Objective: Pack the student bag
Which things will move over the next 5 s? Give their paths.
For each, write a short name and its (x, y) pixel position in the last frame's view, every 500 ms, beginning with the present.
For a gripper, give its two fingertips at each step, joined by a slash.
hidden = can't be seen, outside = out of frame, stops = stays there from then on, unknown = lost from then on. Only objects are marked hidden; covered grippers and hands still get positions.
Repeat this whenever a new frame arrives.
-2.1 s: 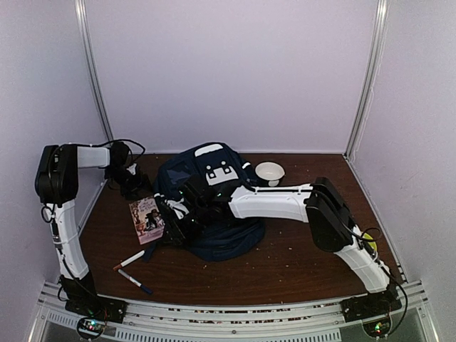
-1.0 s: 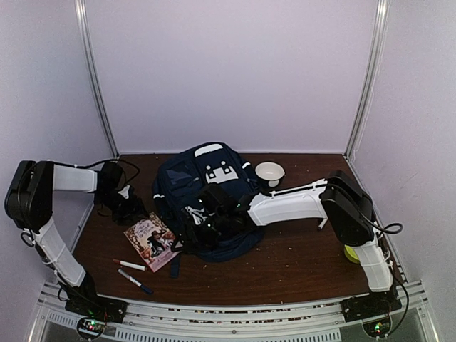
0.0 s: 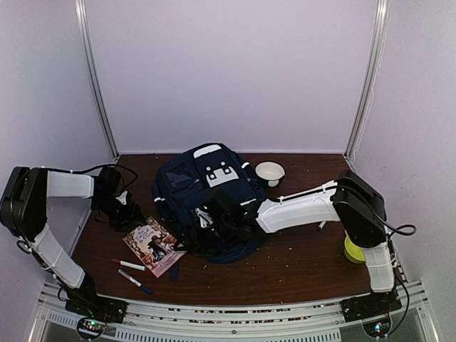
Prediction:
pink illustrated paperback book: (154, 247) (154, 247) (153, 249) (152, 246) (152, 239) (151, 232) (153, 229) (153, 233) (153, 235) (153, 236) (154, 232)
robot's right gripper: (174, 249)/(193, 255) (165, 254)/(183, 262) (164, 253)/(180, 262) (164, 253)/(180, 259) (166, 246)/(181, 251) (159, 223)/(170, 227) (174, 216)/(180, 218) (172, 221)/(181, 226) (171, 228)/(184, 234) (170, 235)/(185, 239) (168, 221)/(179, 224)

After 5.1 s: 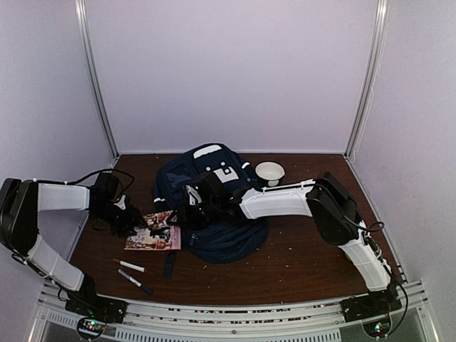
pink illustrated paperback book: (155, 232) (167, 200) (194, 135) (214, 132) (213, 130) (210, 127) (212, 131) (222, 148) (227, 152) (224, 157) (219, 158)
robot's left gripper: (137, 233)/(148, 226) (128, 218)/(142, 210) (126, 169)/(141, 158) (188, 156)/(201, 146) (206, 143)/(213, 132) (212, 136)/(214, 133) (204, 137)/(204, 136) (212, 154)/(212, 153) (218, 155)/(218, 154) (212, 161)/(212, 160) (207, 161)/(207, 161)
robot's right gripper: (169, 220)/(178, 223) (178, 215)/(178, 215) (220, 132)/(221, 133) (240, 138)/(240, 139) (242, 134)/(242, 135) (242, 134)/(244, 140) (261, 142)/(270, 154) (251, 147)/(252, 155) (241, 162)/(239, 169) (245, 175)/(244, 178) (243, 183)/(243, 184)

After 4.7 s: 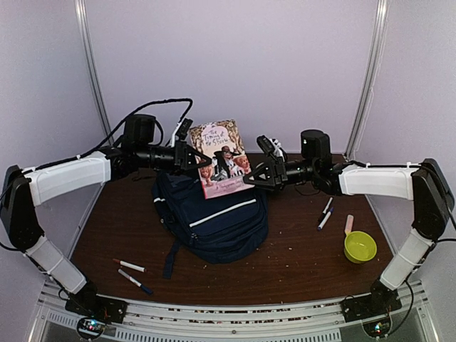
pink illustrated paperback book: (222, 159) (218, 158) (269, 149) (314, 147) (318, 149) (321, 151) (320, 152) (310, 157) (281, 190) (253, 219) (223, 198)
robot's left gripper: (209, 162)/(210, 161) (205, 163)/(207, 161) (187, 179)/(199, 181) (235, 209)/(247, 221) (246, 222)/(257, 233) (246, 226)/(254, 236) (247, 227)/(248, 228) (237, 191)/(238, 192) (222, 164)/(222, 164) (218, 153)/(219, 153) (212, 144)/(213, 145)
robot's right gripper: (244, 180)/(244, 182) (243, 182)/(243, 183) (282, 161)/(283, 161) (330, 171)/(331, 171) (338, 173)/(339, 173) (338, 175)/(339, 175) (338, 175)/(338, 175) (333, 179)/(334, 179) (307, 208)/(308, 208) (279, 227)/(280, 227) (239, 206)/(240, 207)

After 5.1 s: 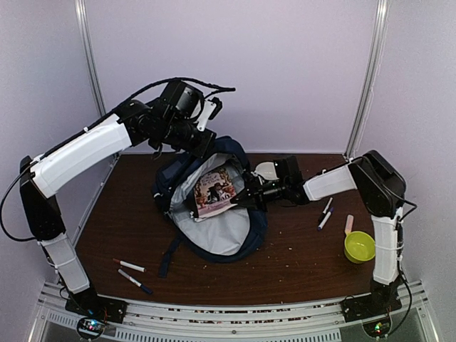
navy backpack with white trim: (212, 199) (212, 198) (212, 199) (212, 201) (212, 202) (210, 204) (208, 205) (205, 207) (209, 205) stops
robot's left gripper: (211, 144)/(212, 145) (215, 148)/(215, 148) (216, 152)/(216, 153) (219, 161)/(219, 162) (231, 177)/(232, 178) (245, 207)/(245, 207) (227, 216)/(228, 217) (204, 213)/(205, 213) (231, 215)/(231, 215) (203, 197)/(219, 213) (139, 217)/(157, 222)
robot's right gripper: (231, 202)/(232, 203) (224, 197)/(224, 198) (225, 198)/(229, 199) (241, 204)/(250, 206) (280, 180)/(286, 183) (292, 182)/(297, 180) (292, 183)/(296, 180) (292, 188)/(296, 185) stops

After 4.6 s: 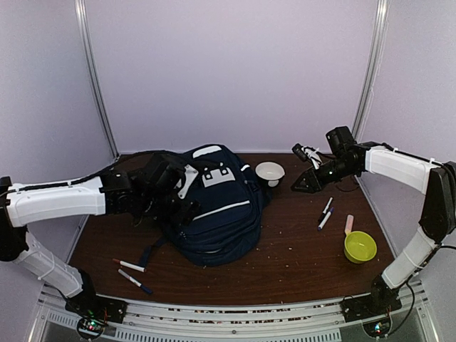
robot's left gripper: (183, 196)/(201, 209) (136, 219)/(152, 223) (145, 223)/(157, 226) (148, 222)/(160, 225) (157, 222)/(160, 223) (156, 229)/(158, 229) (163, 241)/(165, 241) (181, 254)/(183, 255) (217, 255)/(218, 256) (233, 244)/(239, 253) (195, 227)/(203, 236)
robot's right gripper: (292, 188)/(296, 185) (291, 189)/(295, 186) (291, 189)/(294, 187) (292, 191)/(295, 189) (293, 191)/(296, 189) (292, 190)/(295, 188) (242, 200)/(244, 197) (214, 209)/(217, 209) (210, 208)/(213, 208) (256, 175)/(261, 175) (265, 236)/(268, 231)

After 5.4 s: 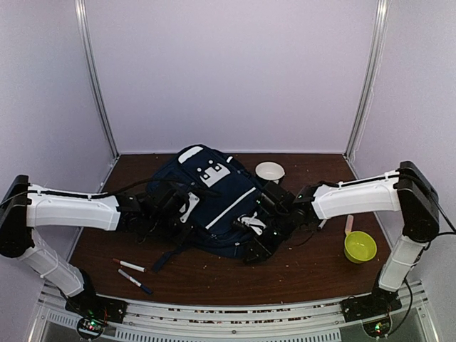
robot's left gripper: (186, 224)/(196, 231) (187, 223)/(197, 230) (187, 229)/(197, 235) (187, 225)/(197, 232) (197, 236)/(205, 247) (223, 248)/(229, 263) (227, 241)/(232, 254) (230, 248)/(231, 248) (214, 246)/(214, 246) (197, 240)/(198, 240) (185, 236)/(195, 251)
robot's right gripper: (245, 262)/(249, 258) (231, 255)/(239, 251) (231, 252)/(237, 250) (232, 251)/(237, 250) (243, 252)/(244, 251) (241, 252)/(242, 251) (241, 255)/(242, 254) (242, 255)/(243, 254) (262, 241)/(262, 241) (264, 223)/(264, 223) (267, 225)/(267, 224)

